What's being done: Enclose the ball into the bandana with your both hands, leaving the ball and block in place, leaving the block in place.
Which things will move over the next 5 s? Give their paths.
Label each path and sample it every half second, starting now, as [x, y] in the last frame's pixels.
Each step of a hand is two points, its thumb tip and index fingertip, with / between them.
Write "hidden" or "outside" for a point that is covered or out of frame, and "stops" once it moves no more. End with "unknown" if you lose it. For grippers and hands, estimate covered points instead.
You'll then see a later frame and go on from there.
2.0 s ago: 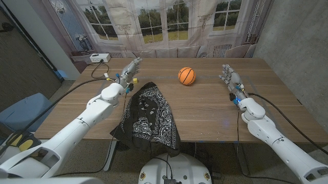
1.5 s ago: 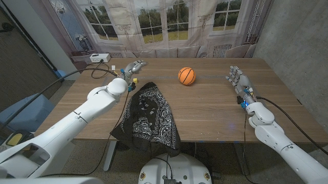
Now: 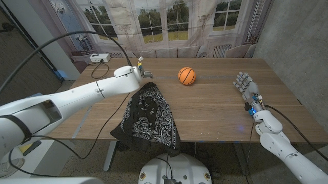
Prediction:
black paisley bandana: [149, 121] [149, 121] [149, 121] [149, 121] [149, 121] [149, 122] [149, 123] [156, 111] [162, 87] [167, 67] [168, 55]
left robot hand: [146, 77]/[152, 77] [147, 79]/[152, 80] [147, 82]/[147, 82] [149, 85]/[144, 83] [150, 88]/[144, 85] [151, 89]/[145, 88] [151, 92]/[146, 91] [165, 72]/[162, 70] [170, 44]/[167, 41] [172, 17]/[169, 14] [173, 3]/[170, 1]
right robot hand: [233, 83]/[243, 73] [234, 83]/[244, 74] [235, 84]/[246, 74] [237, 85]/[247, 75] [239, 85]/[248, 75] [239, 85]/[249, 75] [241, 85]/[250, 76] [243, 85]/[253, 75] [244, 84]/[255, 74] [245, 84]/[254, 74] [244, 88]/[252, 78]

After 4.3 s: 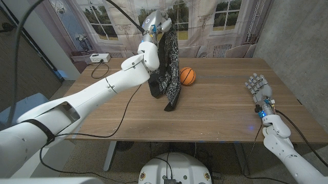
black paisley bandana: [166, 71] [168, 59] [169, 48] [176, 40] [184, 37] [186, 36] [188, 37] stops
left robot hand: [171, 25]/[168, 22] [173, 3]/[170, 1] outside outside outside outside outside outside outside outside outside
right robot hand: [245, 83]/[255, 74] [245, 86]/[253, 76] [241, 92]/[248, 82] [234, 95]/[239, 85] [224, 95]/[228, 85] [210, 95]/[214, 84] [202, 89]/[206, 82] [196, 86]/[198, 82] [192, 85]/[193, 81] [187, 84]/[188, 80] [181, 81]/[185, 84]

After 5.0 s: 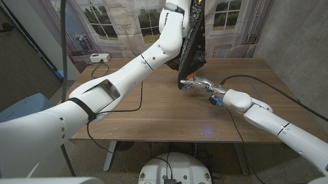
black paisley bandana: [189, 39] [187, 40] [185, 41] [183, 42] [181, 41] [187, 35] [188, 31] [189, 33] [191, 34] [195, 37] [199, 47]
left robot hand: outside outside outside outside outside outside outside outside outside [147, 7]/[145, 4] [154, 16]/[152, 15]
right robot hand: [180, 81]/[184, 84] [184, 79]/[187, 81] [195, 72]/[197, 74] [210, 59]/[211, 62] [227, 41]/[228, 44] [240, 26]/[240, 30] [246, 18]/[246, 21] [251, 14]/[251, 17] [257, 11]/[257, 14] [268, 12]/[268, 15] [264, 26]/[265, 28]

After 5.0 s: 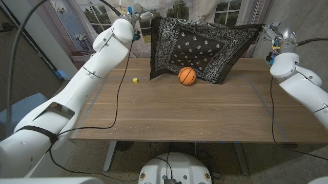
black paisley bandana: [199, 48] [196, 63] [193, 70] [193, 74] [197, 80] [196, 86] stops
left robot hand: [154, 16]/[152, 16] [162, 32]/[160, 31] [171, 46]/[168, 46] [174, 54]/[170, 54] [178, 57]/[174, 58] [181, 54]/[175, 56] [181, 55]/[179, 47] [185, 60]/[175, 49] [189, 66]/[181, 53] [193, 72]/[188, 59] [195, 75]/[192, 63]
right robot hand: [263, 27]/[264, 29] [256, 42]/[257, 45] [248, 56]/[250, 58] [250, 62]/[252, 65] [250, 64]/[253, 68] [251, 59]/[253, 65] [255, 56]/[253, 62] [259, 55]/[255, 61] [262, 55]/[256, 60] stops

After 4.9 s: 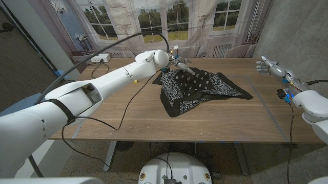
black paisley bandana: [195, 88] [195, 88] [195, 88] [194, 88] [193, 88] [192, 88] [190, 87] [188, 85] [184, 81] [178, 72] [173, 66]
left robot hand: [195, 74]/[191, 62] [197, 78]/[195, 66] [196, 81]/[195, 68] [190, 82]/[194, 68] [187, 82]/[192, 69] [185, 83]/[191, 69] [183, 80]/[189, 67] [182, 74]/[187, 59] [179, 66]/[184, 51] [174, 57]/[181, 42] [169, 48]/[176, 33]

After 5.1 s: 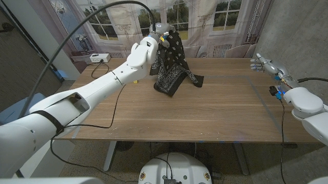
black paisley bandana: [172, 65] [166, 53] [162, 47] [164, 55] [168, 68] [172, 73] [174, 78] [174, 81] [174, 84] [176, 85] [175, 82]
left robot hand: [168, 47]/[176, 32] [164, 35]/[171, 20] [163, 25]/[170, 11] [168, 30]/[176, 19] [176, 44]/[184, 37] [180, 56]/[189, 49] [180, 66]/[190, 59] [175, 78]/[186, 66] [174, 85]/[177, 72] [175, 83]/[172, 72] [177, 72]/[170, 70]

